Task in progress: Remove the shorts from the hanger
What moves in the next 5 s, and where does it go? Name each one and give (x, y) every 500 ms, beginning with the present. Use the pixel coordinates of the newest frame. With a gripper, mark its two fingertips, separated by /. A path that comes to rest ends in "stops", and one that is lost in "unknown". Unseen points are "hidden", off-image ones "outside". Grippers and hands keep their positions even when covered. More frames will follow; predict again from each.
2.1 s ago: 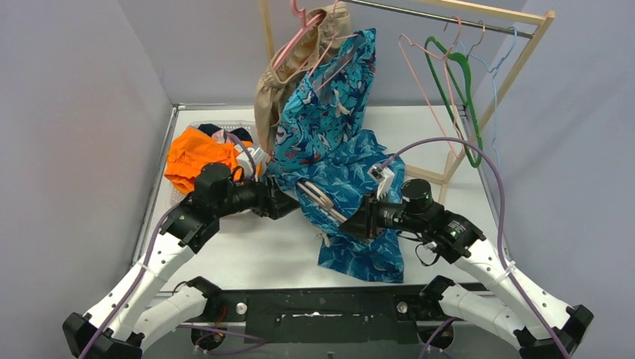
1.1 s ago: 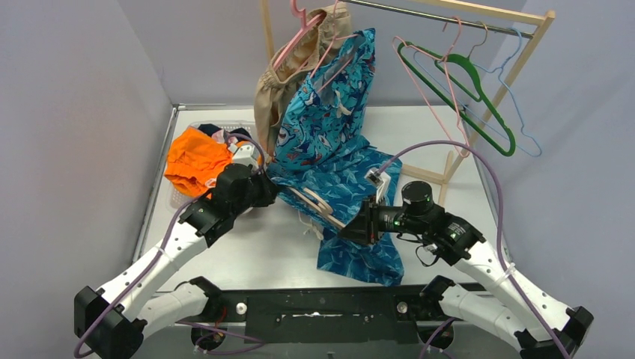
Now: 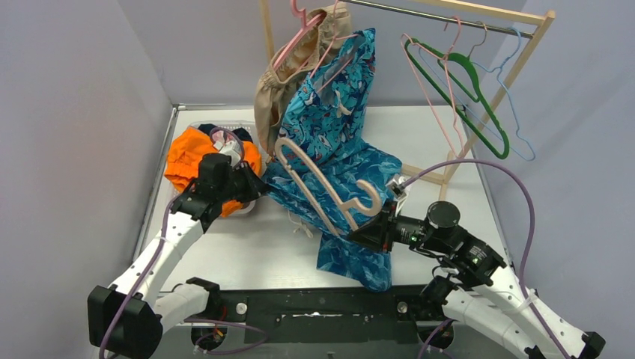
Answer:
beige plastic hanger: (324, 193) (347, 176) (350, 178) (353, 181) (354, 182) (353, 181) (353, 180) (352, 179) (345, 182) (339, 184) (336, 175)
robot's left gripper: (268, 187)/(268, 187) (277, 200)/(290, 201) (321, 221)/(334, 228) (340, 233)/(352, 240) (342, 238)/(342, 238) (313, 241)/(313, 241) (281, 226)/(288, 226) (307, 199)/(322, 200) (334, 205)/(338, 204) (334, 199)/(336, 198) (340, 189)/(340, 188)
robot's right gripper: (348, 235)/(349, 233) (354, 211)/(355, 210) (357, 200)/(358, 200) (352, 201)/(353, 201) (354, 197)/(355, 197) (362, 179)/(364, 180) (360, 170)/(361, 171) (353, 192)/(354, 193) (347, 200)/(348, 200) (336, 206)/(350, 205) (331, 228)/(348, 219)

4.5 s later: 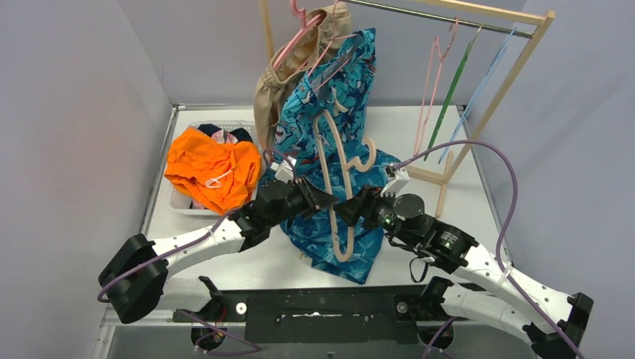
beige plastic hanger: (338, 184) (336, 175) (334, 166) (338, 164) (339, 161) (348, 151) (360, 139) (373, 118) (388, 91) (406, 69) (424, 59)
robot's left gripper: (334, 199)/(336, 198) (340, 189)/(341, 187) (342, 182)/(342, 180) (339, 180)/(339, 178) (343, 187)/(343, 183) (337, 212)/(341, 205) (323, 211)/(331, 207) (321, 212)/(329, 208) (311, 211)/(321, 207) stops
robot's right gripper: (336, 206)/(350, 206) (331, 228)/(348, 219) (341, 225)/(358, 217) (347, 217)/(350, 215) (358, 215)/(359, 214) (380, 210)/(381, 210) (380, 188)/(381, 188) (376, 178)/(377, 178) (381, 145)/(382, 145) (395, 139)/(396, 139) (400, 132)/(402, 132)

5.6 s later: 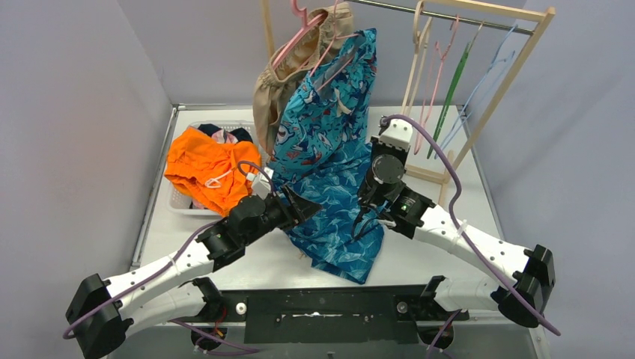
beige plastic hanger: (416, 71) (421, 65) (426, 58) (423, 57) (421, 56) (420, 54) (419, 51) (418, 49) (422, 48) (418, 57) (417, 64)
wooden clothes rack: (410, 89) (411, 85) (413, 81) stops
robot's right gripper: (401, 134)/(402, 135) (404, 130)/(405, 131) (410, 123)/(411, 123) (414, 116)/(415, 116) (411, 118)/(412, 118) (407, 126)/(408, 126) (407, 117)/(408, 117) (408, 108)/(409, 108) (407, 106)/(408, 107) (400, 113)/(412, 117) (399, 126)/(420, 134)

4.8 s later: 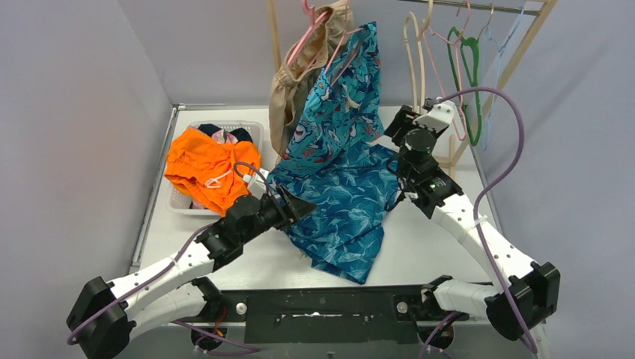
dark blue leaf-print shorts: (335, 209) (335, 209) (335, 209) (339, 213) (338, 225) (335, 227) (333, 225) (334, 225) (338, 226) (333, 226) (317, 227)
robot's left gripper: (305, 210)/(315, 206) (301, 211)/(312, 207) (286, 221)/(303, 215) (278, 235)/(294, 226) (277, 234)/(293, 225) (298, 245)/(312, 240) (304, 238)/(304, 238) (305, 221)/(318, 225) (309, 234)/(330, 243) (315, 233)/(316, 234) (278, 183)/(279, 183)
robot's right gripper: (401, 115)/(419, 122) (392, 146)/(414, 152) (357, 195)/(377, 196) (325, 221)/(344, 216) (324, 250)/(332, 248) (326, 243)/(333, 244) (327, 237)/(336, 239) (362, 226)/(375, 232) (374, 232)/(387, 240) stops

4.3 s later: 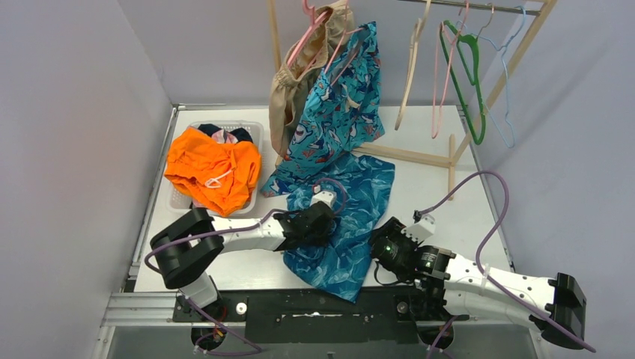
dark blue leaf-print shorts: (339, 225) (324, 227) (308, 228) (296, 230) (300, 233) (300, 232) (282, 230) (270, 229) (274, 232) (278, 236) (296, 229)
robot's left gripper: (321, 236)/(322, 236) (288, 194)/(289, 195) (310, 209)/(311, 210) (290, 222)/(311, 229) (310, 234)/(316, 236) (302, 210)/(302, 210) (244, 157)/(245, 157) (309, 219)/(310, 219) (276, 222)/(298, 230) (270, 221)/(293, 228) (302, 222)/(303, 222)

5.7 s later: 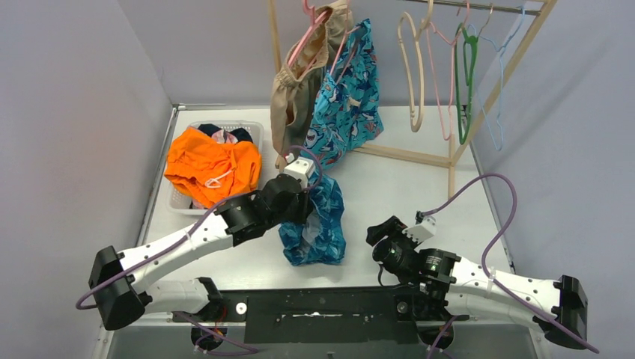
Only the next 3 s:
dark blue leaf-print shorts: (314, 217) (258, 165) (219, 137) (225, 164) stops
robot's left gripper: (309, 206)/(310, 206) (243, 162)/(244, 162) (193, 107)/(194, 107) (224, 165)/(225, 165) (198, 167)/(218, 158) (183, 149)/(209, 141) (181, 152)/(208, 144)
robot's right gripper: (372, 229)/(385, 239) (372, 230)/(386, 239) (371, 229)/(385, 238) (371, 228)/(385, 238) (364, 221)/(381, 228) (353, 187)/(378, 184) (415, 129)/(454, 136)

